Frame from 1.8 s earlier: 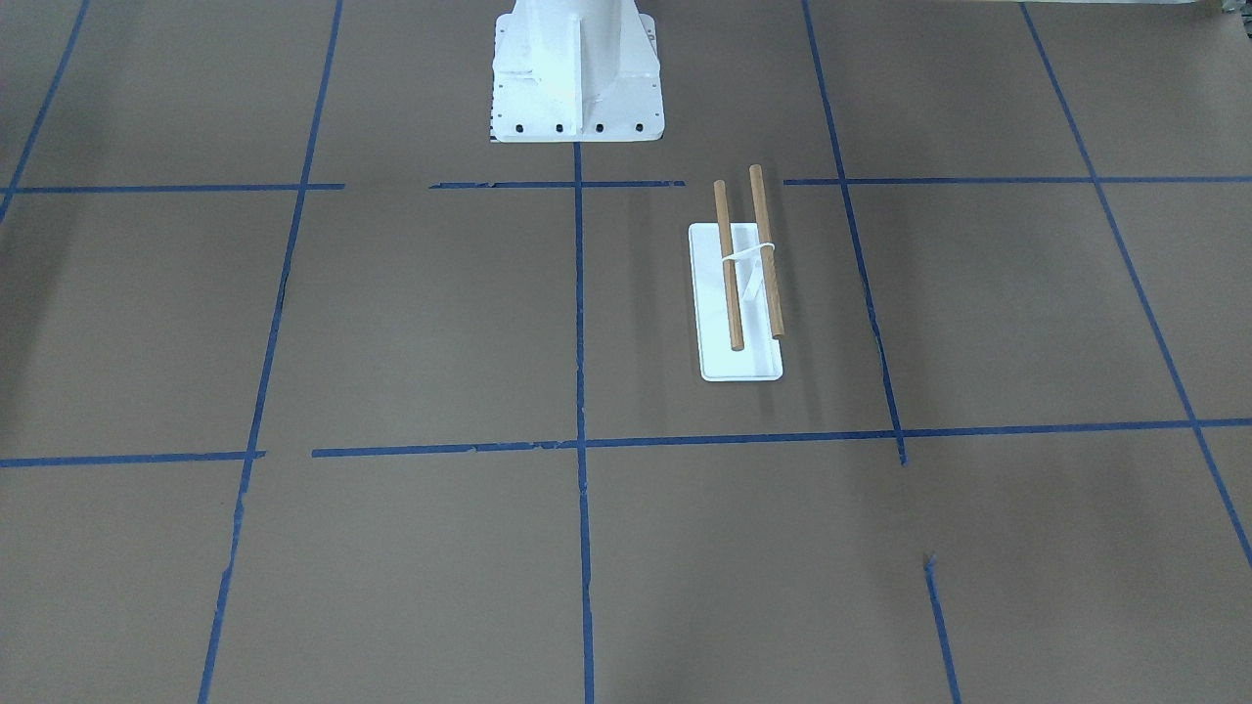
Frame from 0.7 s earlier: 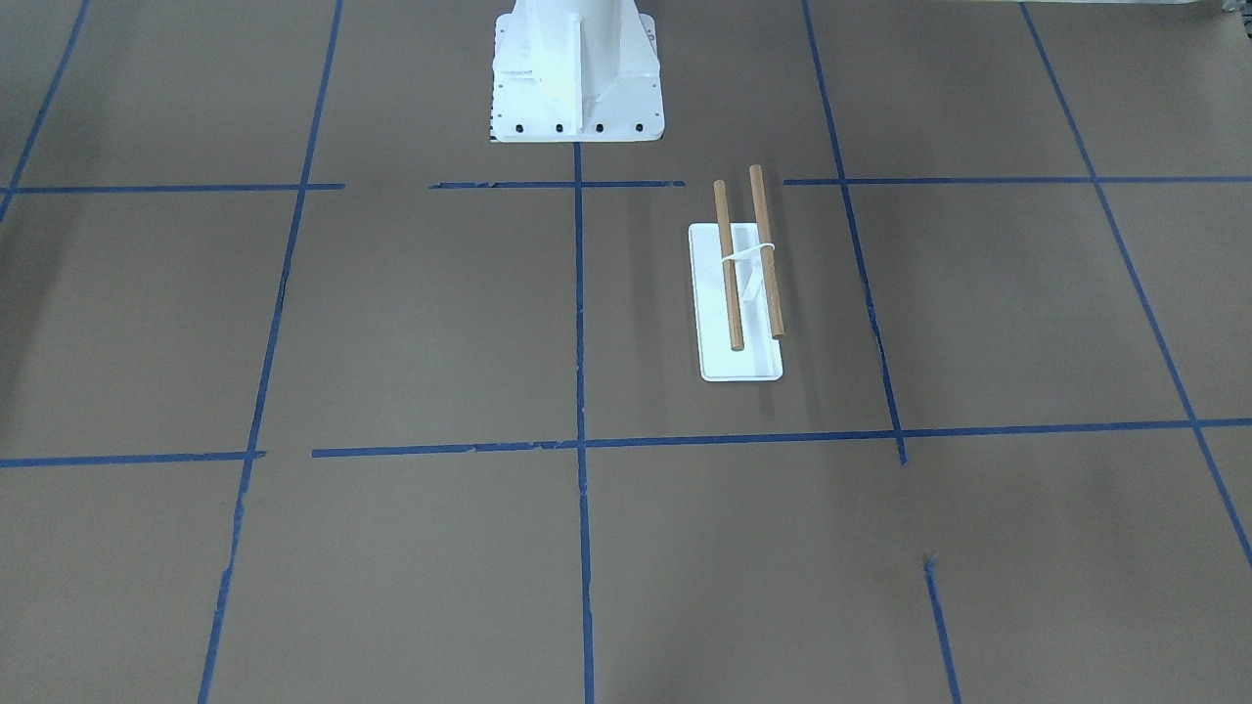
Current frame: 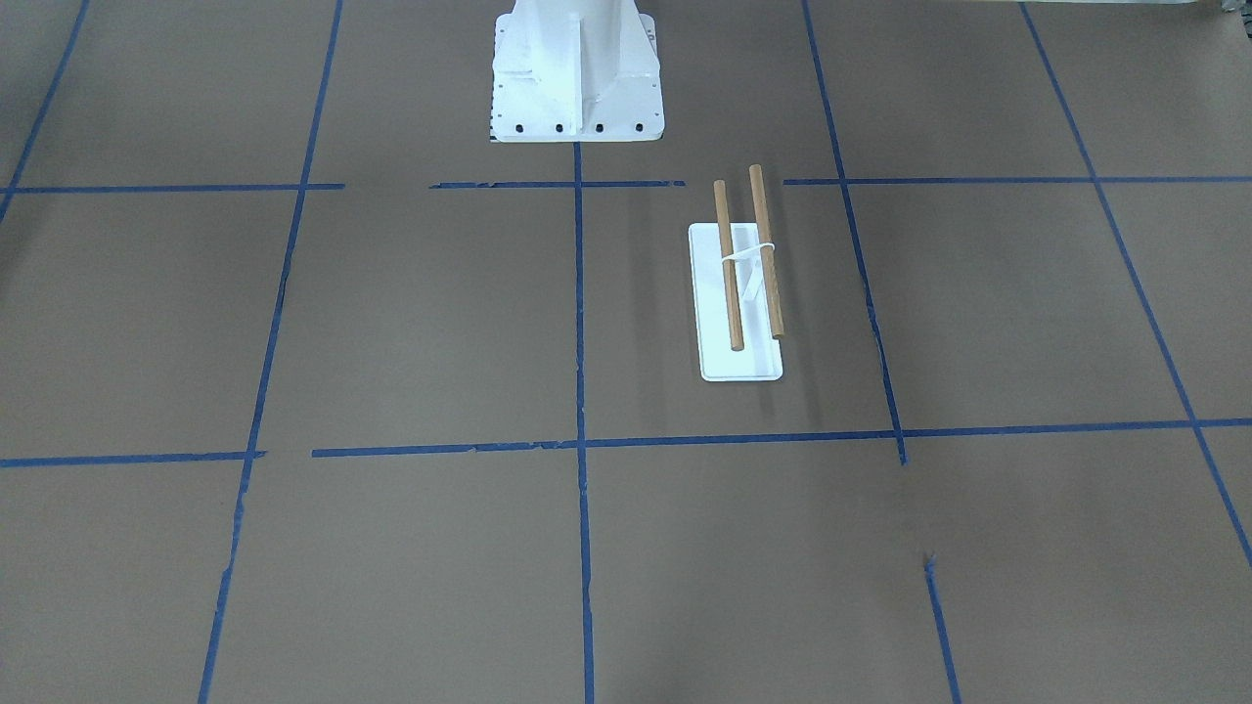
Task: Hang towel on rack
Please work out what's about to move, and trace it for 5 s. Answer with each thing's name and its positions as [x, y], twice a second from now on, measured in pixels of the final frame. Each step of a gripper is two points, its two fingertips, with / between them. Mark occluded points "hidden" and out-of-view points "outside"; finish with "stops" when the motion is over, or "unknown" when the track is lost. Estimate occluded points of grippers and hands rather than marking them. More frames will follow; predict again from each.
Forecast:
purple towel: hidden hidden hidden hidden hidden hidden hidden hidden [149, 397] [309, 382] [446, 297]
robot's left gripper: outside outside outside outside outside outside outside outside outside [1222, 361]/[1165, 344] [1065, 341]/[1036, 320]
robot's right gripper: outside outside outside outside outside outside outside outside [111, 361]/[109, 362] [287, 346]/[285, 347] [457, 259]/[456, 259]

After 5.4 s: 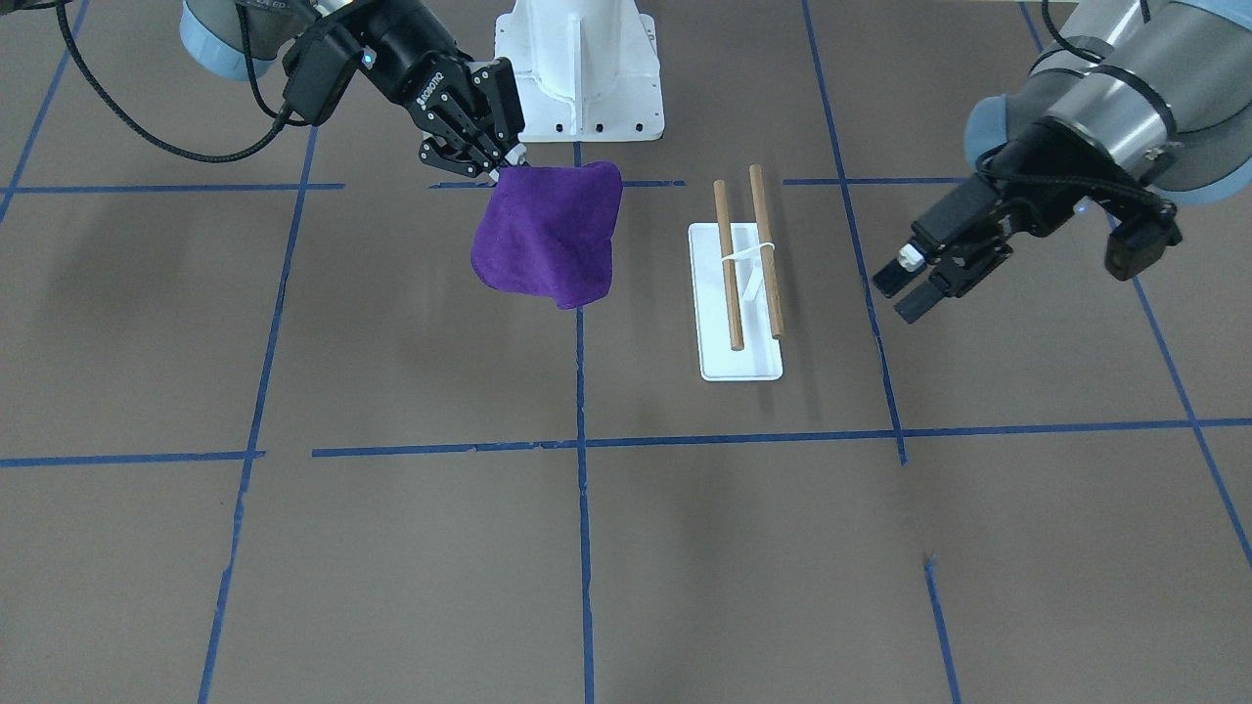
purple towel: [550, 233] [559, 213] [567, 194] [573, 180] [578, 167] [582, 159] stops
robot's left gripper: [911, 318]/[890, 293] [736, 268]/[705, 239] [674, 238]/[640, 211] [653, 231]/[617, 202] [643, 226]/[606, 195] [635, 222]/[600, 193] [626, 215]/[591, 183] [620, 212]/[585, 178] [611, 212]/[574, 179] [604, 213]/[565, 181] [600, 217]/[563, 188]
robot's right gripper: [537, 192]/[536, 193] [555, 161]/[553, 163] [557, 150]/[556, 152] [562, 132]/[560, 134] [575, 117]/[573, 119] [577, 113]/[576, 115] [581, 115]/[580, 116] [581, 118]/[580, 120] [581, 117]/[580, 119] [587, 111]/[586, 112] [589, 108]/[587, 110]

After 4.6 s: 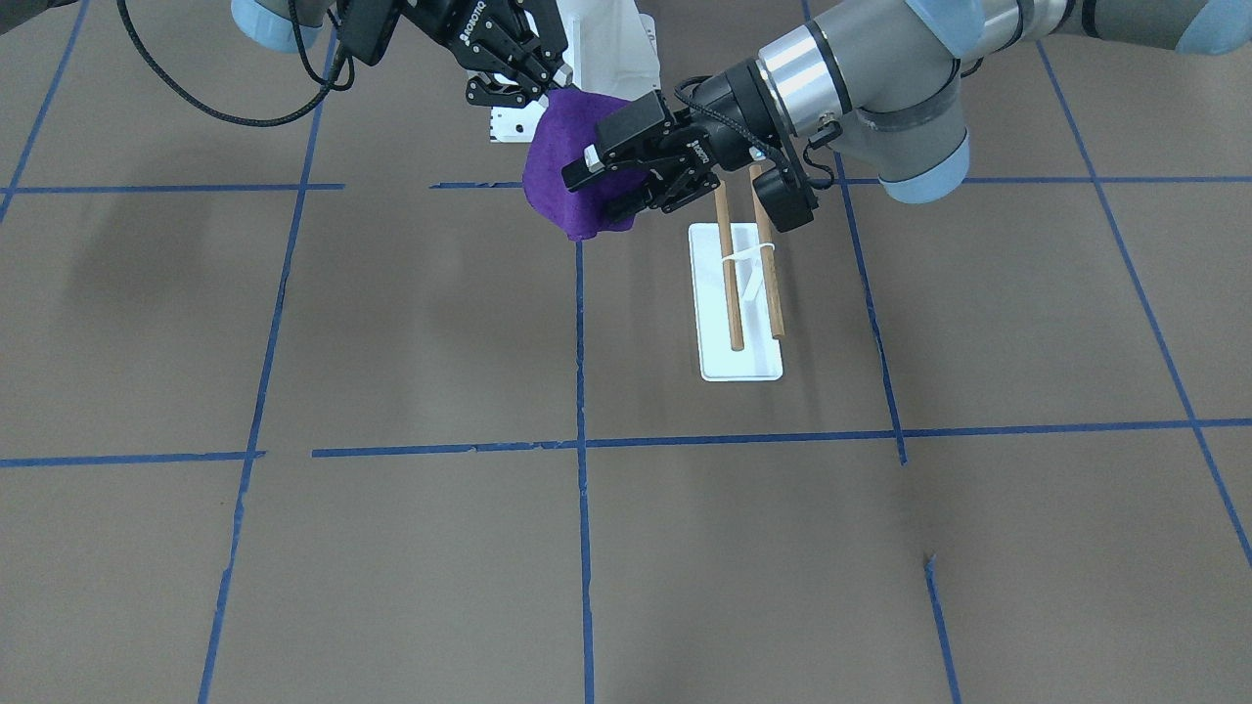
purple towel: [587, 160] [589, 157] [583, 156] [577, 156] [573, 162] [586, 203] [599, 244] [607, 260] [608, 236] [617, 216] [667, 220]
robot's left gripper: [604, 214]/[565, 181] [600, 217]/[563, 189] [583, 213]/[567, 201] [576, 206]/[575, 205] [576, 204]/[575, 203] [578, 205]/[577, 205] [575, 203]/[574, 202] [563, 184]/[562, 183] [572, 169]/[571, 167] [618, 134]/[617, 133] [679, 151]/[677, 151]
robot's right gripper: [588, 110]/[587, 112] [589, 107]/[588, 109] [588, 98]/[587, 100] [588, 93]/[587, 95] [595, 67]/[579, 92] [537, 13]/[494, 87] [409, 35]/[362, 100] [194, 139]/[121, 186] [46, 229]/outside outside outside

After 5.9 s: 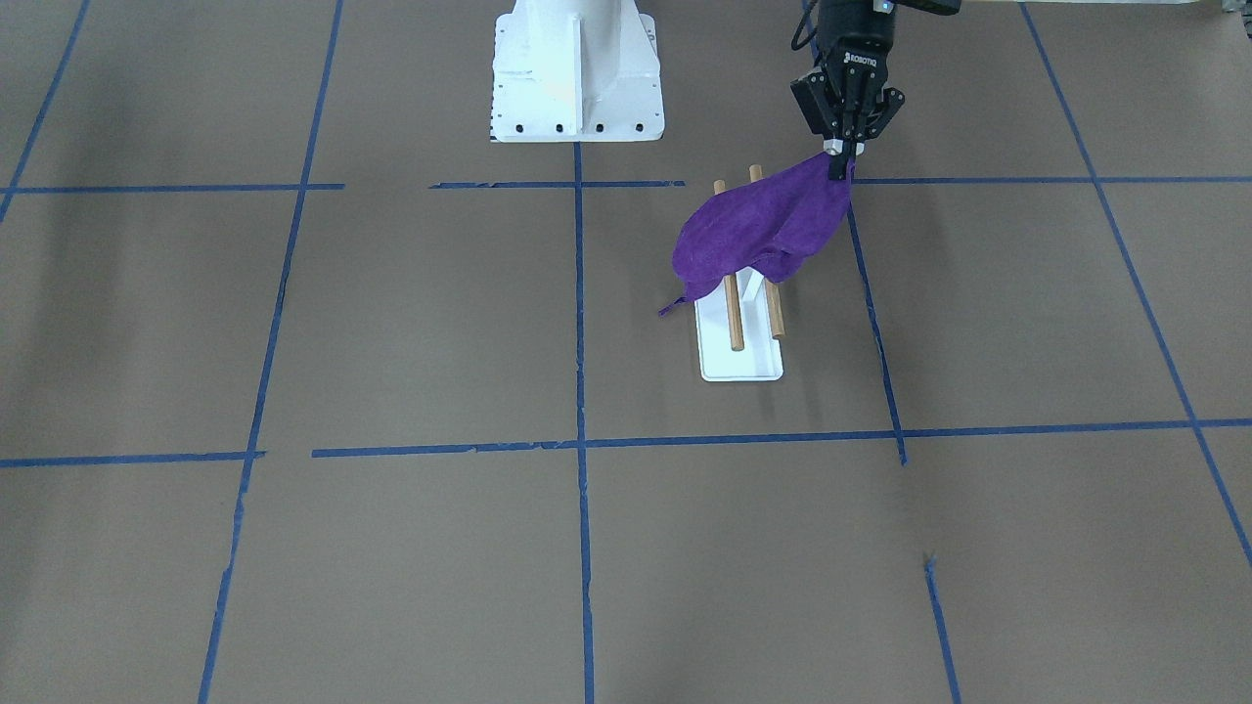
robot's left gripper: [841, 181]/[839, 181] [859, 228]/[858, 228] [867, 244]/[865, 244] [876, 236]/[837, 241] [856, 213]/[796, 218] [871, 208]/[808, 207] [947, 202]/[878, 195] [1088, 219]/[1004, 210] outside/[1192, 237] outside outside

